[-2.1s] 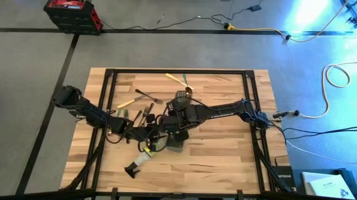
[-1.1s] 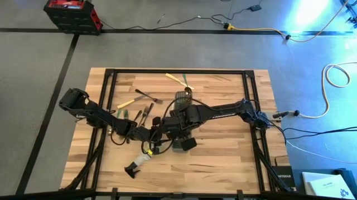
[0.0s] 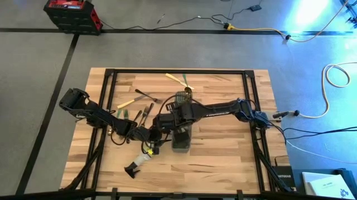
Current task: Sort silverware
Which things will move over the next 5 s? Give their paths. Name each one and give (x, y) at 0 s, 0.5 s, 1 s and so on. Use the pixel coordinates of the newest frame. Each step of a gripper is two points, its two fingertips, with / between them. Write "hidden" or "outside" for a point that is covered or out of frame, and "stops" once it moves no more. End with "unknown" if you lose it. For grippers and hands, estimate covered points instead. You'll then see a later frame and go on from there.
robot's right gripper: (173, 122)/(173, 122) (170, 117)/(170, 117) (170, 111)/(170, 111) (169, 106)/(169, 106) (172, 101)/(172, 101) (178, 98)/(178, 98) (182, 98)/(182, 98) (183, 97)/(183, 97) (184, 103)/(184, 103) (180, 107)/(180, 107) (178, 111)/(178, 111)

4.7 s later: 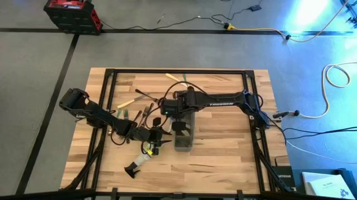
gray cutlery caddy: (185, 121) (185, 121) (185, 121) (190, 121) (198, 120) stops
robot's left gripper: (172, 135)/(172, 140) (171, 128)/(171, 133) (170, 116)/(171, 120) (179, 120)/(180, 124) (188, 118)/(188, 122) (178, 112)/(178, 116) (173, 105)/(169, 107) (176, 105)/(173, 105) (176, 107)/(172, 107) (173, 108)/(169, 107) (171, 109)/(170, 109)
robot's right gripper: (175, 112)/(175, 112) (181, 107)/(181, 107) (197, 112)/(197, 112) (209, 123)/(209, 123) (217, 129)/(217, 129) (216, 130)/(216, 130) (215, 131)/(215, 131) (216, 133)/(216, 133) stops

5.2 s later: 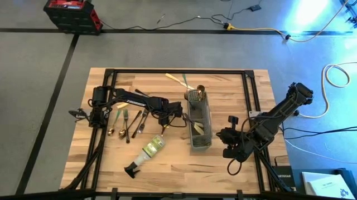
robot's left gripper: (171, 110)/(168, 110) (168, 110)/(166, 109) (168, 109)/(166, 109) (169, 108)/(166, 108) (173, 107)/(171, 106) (172, 104)/(169, 104) (170, 105)/(170, 108) (171, 109)/(172, 111) (169, 105)/(172, 111) stops

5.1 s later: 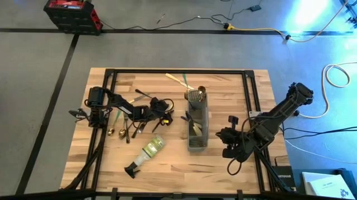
cream-handled knife: (163, 118) (161, 116) (161, 116) (157, 113) (160, 111) (166, 109) (171, 108) (181, 111) (187, 117) (190, 123) (191, 124)
robot's left gripper: (169, 106)/(173, 111) (170, 110)/(172, 113) (171, 111)/(172, 112) (169, 108)/(170, 110) (167, 108)/(168, 111) (179, 107)/(179, 110) (191, 113)/(190, 115) (195, 118)/(193, 118) (197, 123)/(195, 123) stops

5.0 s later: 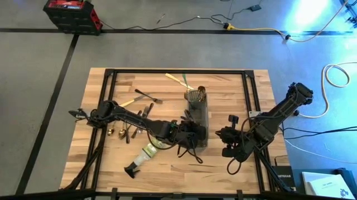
robot's left gripper: (199, 122)/(196, 121) (180, 91)/(177, 93) (149, 83)/(149, 87) (146, 97)/(146, 101) (151, 93)/(150, 96) (153, 94)/(151, 99) (153, 94)/(151, 100) (152, 95)/(150, 100) (152, 96)/(150, 99) (150, 98)/(150, 99) (151, 101)/(150, 101)

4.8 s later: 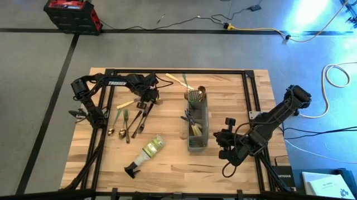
black-handled fork: (149, 97) (148, 99) (149, 100) (152, 101) (160, 101) (172, 92) (185, 87) (194, 88) (198, 95) (195, 96) (193, 98)
robot's left gripper: (150, 99)/(150, 100) (150, 101)/(150, 101) (150, 103)/(150, 103) (154, 102)/(154, 102) (163, 102)/(163, 102) (175, 90)/(175, 90) (185, 80)/(185, 80) (199, 90)/(199, 90) (204, 96)/(204, 96) (202, 97)/(202, 97) (197, 99)/(197, 99)
robot's right gripper: (213, 134)/(213, 134) (213, 134)/(213, 134) (214, 134)/(214, 134) (216, 137)/(216, 137) (222, 144)/(222, 144) (221, 142)/(221, 142) (220, 138)/(220, 138) (219, 135)/(219, 135) (218, 138)/(218, 138) stops

